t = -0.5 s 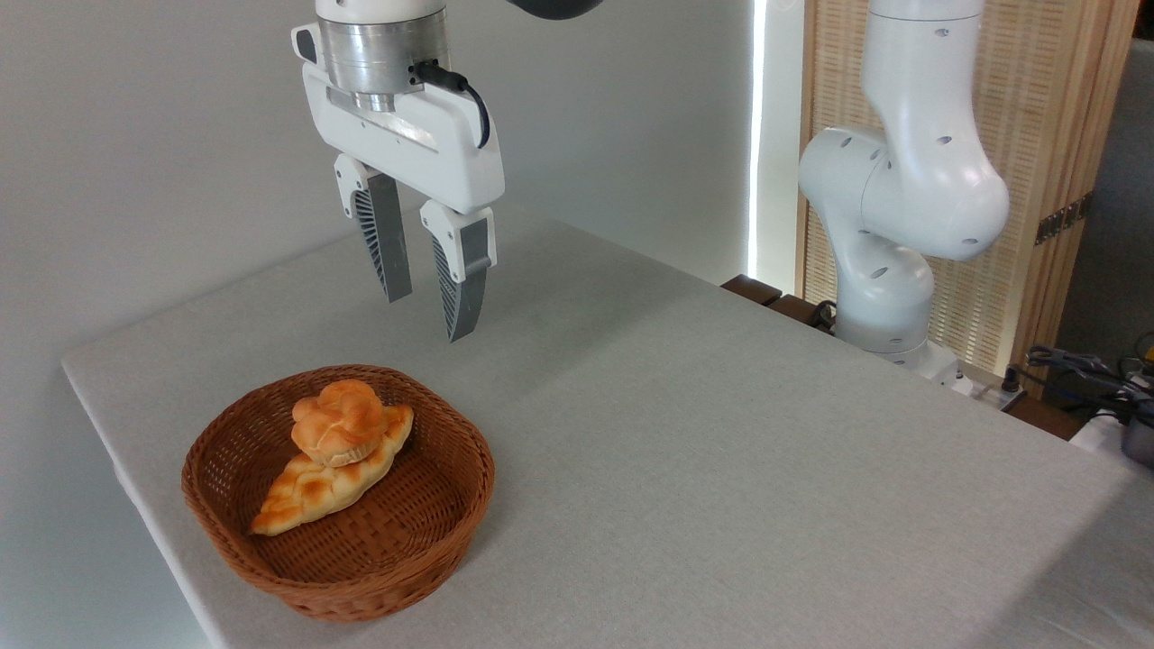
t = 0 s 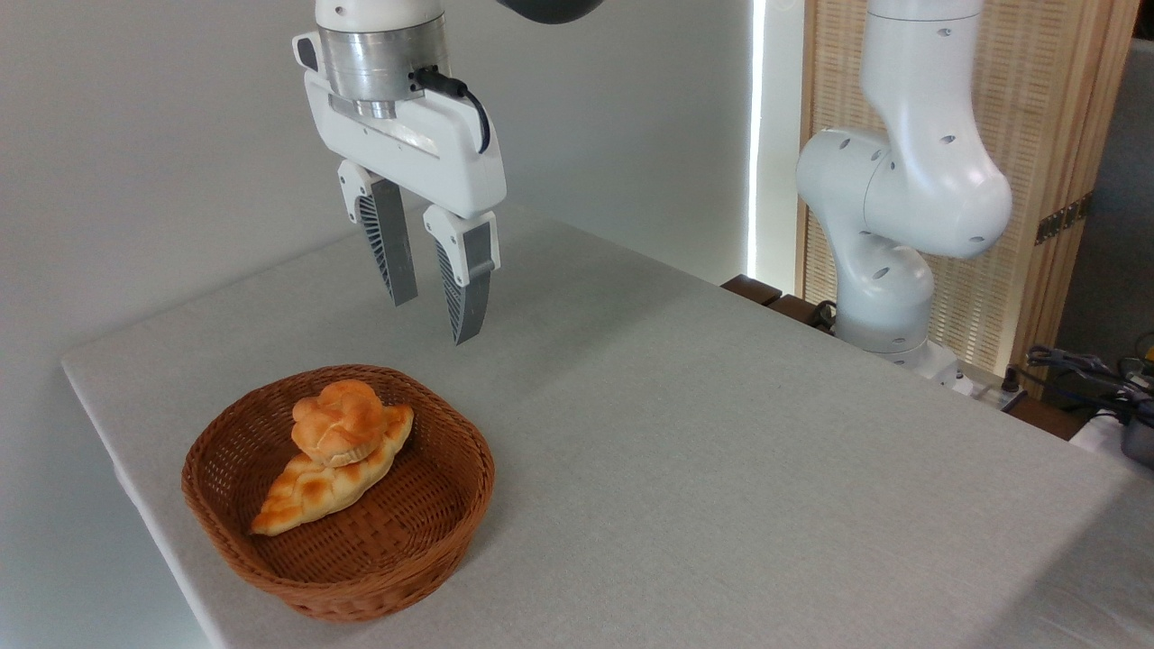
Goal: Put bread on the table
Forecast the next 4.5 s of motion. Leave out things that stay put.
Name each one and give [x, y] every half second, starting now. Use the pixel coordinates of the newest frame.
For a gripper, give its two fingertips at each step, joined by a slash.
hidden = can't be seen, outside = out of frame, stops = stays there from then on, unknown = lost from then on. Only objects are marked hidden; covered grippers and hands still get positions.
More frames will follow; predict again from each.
round bread roll: [339, 422] [339, 423] [339, 425] [339, 427] [328, 416] [326, 411] [400, 350] [459, 356] [481, 374] [494, 395]
robot gripper: [404, 303]/[465, 343] [369, 343]/[422, 384] [335, 383]/[378, 425] [325, 411]/[362, 453] [326, 409]/[357, 447] [323, 400]/[350, 436] [395, 337]/[426, 370] [450, 346]/[481, 376] [454, 345]/[487, 376] [445, 341]/[481, 375]

